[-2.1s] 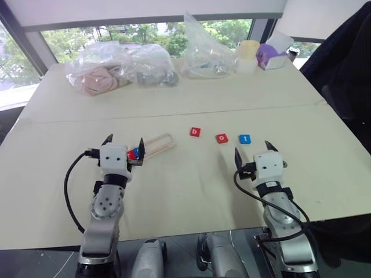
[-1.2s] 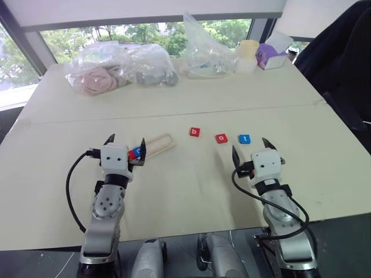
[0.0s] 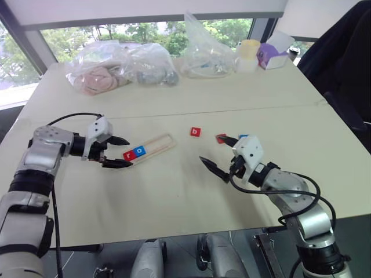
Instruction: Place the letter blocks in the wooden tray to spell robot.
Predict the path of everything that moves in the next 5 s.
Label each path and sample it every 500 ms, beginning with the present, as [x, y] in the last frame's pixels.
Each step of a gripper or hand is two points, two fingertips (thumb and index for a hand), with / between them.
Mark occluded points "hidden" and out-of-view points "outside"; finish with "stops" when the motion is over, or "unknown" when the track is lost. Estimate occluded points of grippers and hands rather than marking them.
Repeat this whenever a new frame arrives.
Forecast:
wooden tray: [148, 149] [148, 149] [148, 149] [152, 151] [171, 166] [187, 175] [190, 175] [185, 174] [184, 174] stops
red letter r block: [129, 155] [129, 155] [129, 155] [133, 154] [151, 166] [167, 173] [171, 173] [165, 170] [164, 171] stops
blue letter o block: [139, 151] [139, 151] [139, 151] [144, 151] [162, 164] [179, 173] [182, 173] [177, 171] [175, 171] stops
left gripper: [130, 144]/[133, 164] [132, 147]/[133, 167] [132, 147]/[134, 166] [132, 148]/[136, 166] [151, 158]/[152, 178] [169, 165]/[167, 187] [172, 163]/[171, 186] [162, 149]/[164, 173] [155, 152]/[165, 174] [148, 154]/[165, 175] [144, 156]/[165, 175]
right gripper: [199, 156]/[217, 136] [194, 175]/[208, 152] [199, 180]/[209, 155] [199, 178]/[209, 153] [200, 177]/[210, 151] [200, 177]/[211, 152] [200, 174]/[213, 150] [199, 155]/[214, 136] [191, 150]/[210, 134] [183, 144]/[206, 133] [180, 139]/[203, 131]

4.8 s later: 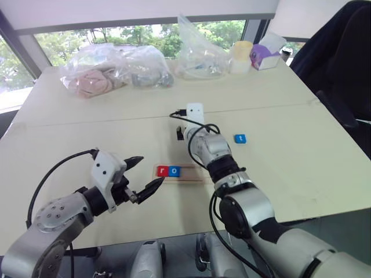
red letter b block: hidden hidden hidden hidden [228, 128] [237, 150] [241, 169] [240, 173] stops
left gripper: [144, 157]/[165, 177] [143, 154]/[164, 174] [142, 150]/[163, 170] [142, 148]/[162, 169] [150, 152]/[168, 174] [157, 157]/[175, 179] [162, 159]/[181, 181] [162, 159]/[180, 182] [161, 158]/[178, 181] [159, 159]/[175, 182] [156, 160]/[172, 184]
right gripper: [179, 140]/[204, 131] [182, 137]/[202, 131] [186, 135]/[200, 132] [188, 133]/[198, 132] [212, 128]/[220, 125] [229, 148]/[237, 144] [233, 167]/[241, 163] [228, 158]/[247, 150] [230, 154]/[247, 136] [236, 169]/[244, 144] [239, 184]/[242, 160]

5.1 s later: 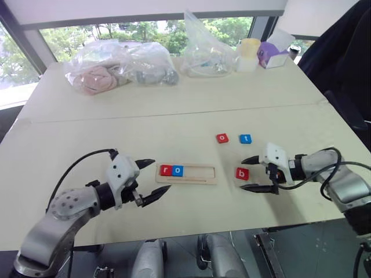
red letter b block: [242, 174] [242, 174] [215, 162] [189, 170] stops
left gripper: [155, 160]/[172, 185] [152, 160]/[168, 185] [154, 160]/[169, 185] [152, 162]/[168, 188] [154, 162]/[169, 188] [155, 163]/[170, 188] [158, 160]/[174, 185] [163, 160]/[180, 184] [160, 160]/[177, 185] [162, 157]/[179, 182] [162, 155]/[178, 180]
right gripper: [239, 187]/[241, 163] [237, 180]/[238, 167] [211, 169]/[212, 156] [185, 177]/[186, 164] [184, 177]/[185, 164] [183, 177]/[184, 165] [186, 182]/[185, 159] [183, 174]/[188, 151] [185, 180]/[190, 156] [186, 177]/[191, 154] [192, 169]/[198, 147]

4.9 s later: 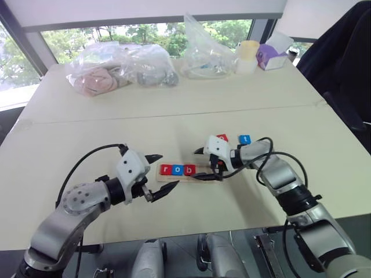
red letter o block: [222, 139] [221, 138] [221, 138] [224, 138] [241, 155] [242, 165] [242, 167] [242, 167] [243, 167] [232, 167] [214, 167]
left gripper: [163, 156]/[180, 180] [157, 153]/[173, 177] [152, 149]/[166, 174] [152, 148]/[166, 172] [155, 148]/[168, 172] [159, 151]/[171, 177] [161, 154]/[171, 182] [160, 149]/[169, 177] [160, 147]/[168, 176] [157, 147]/[166, 175] [157, 146]/[166, 175]
right gripper: [190, 176]/[194, 153] [199, 141]/[213, 124] [208, 141]/[227, 130] [215, 141]/[227, 134] [232, 154]/[245, 150] [232, 162]/[247, 159] [225, 166]/[249, 156] [238, 179]/[245, 156] [243, 179]/[243, 155] [233, 178]/[231, 156] [214, 174]/[213, 159]

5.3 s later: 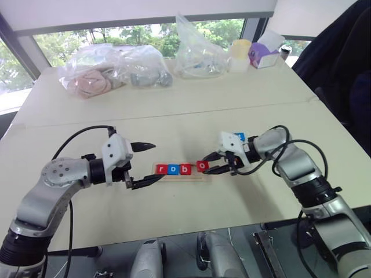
red letter o block: [203, 166] [198, 168] [198, 169] [198, 170] [198, 169] [198, 169] [196, 168] [194, 168] [190, 168] stops
right gripper: [203, 172]/[202, 160] [198, 176]/[197, 160] [197, 180]/[196, 158] [197, 181]/[195, 157] [199, 177]/[198, 153] [201, 174]/[201, 151] [200, 171]/[201, 148] [199, 169]/[201, 145] [202, 164]/[205, 140] [219, 145]/[229, 124] [225, 137]/[247, 126]
hand on the left: outside outside outside [369, 62]/[370, 74] [360, 58]/[366, 67] [351, 53]/[362, 58] [356, 50]/[364, 55] [360, 48]/[367, 53] [363, 46]/[369, 52] [365, 43]/[370, 49] outside

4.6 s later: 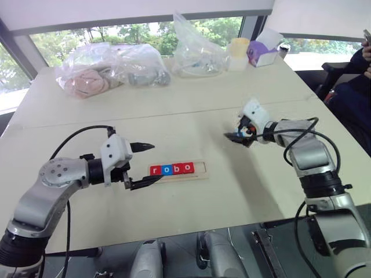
blue letter t block: [238, 136] [239, 136] [236, 143] [234, 151] [235, 159] [238, 165] [239, 168] [237, 167] [236, 166] [220, 166] [204, 167]
left gripper: [155, 147]/[164, 175] [158, 145]/[166, 174] [159, 146]/[168, 174] [161, 146]/[170, 174] [162, 145]/[171, 173] [163, 143]/[172, 171] [163, 141]/[171, 169] [161, 139]/[169, 168] [159, 139]/[168, 167] [159, 139]/[168, 168] [157, 144]/[165, 172]
right gripper: [224, 134]/[238, 116] [225, 137]/[249, 129] [226, 145]/[246, 138] [227, 154]/[242, 148] [229, 160]/[243, 152] [231, 157]/[246, 145] [237, 167]/[246, 147] [240, 181]/[240, 156] [237, 175]/[236, 158] [220, 171]/[220, 159] [204, 172]/[203, 160]

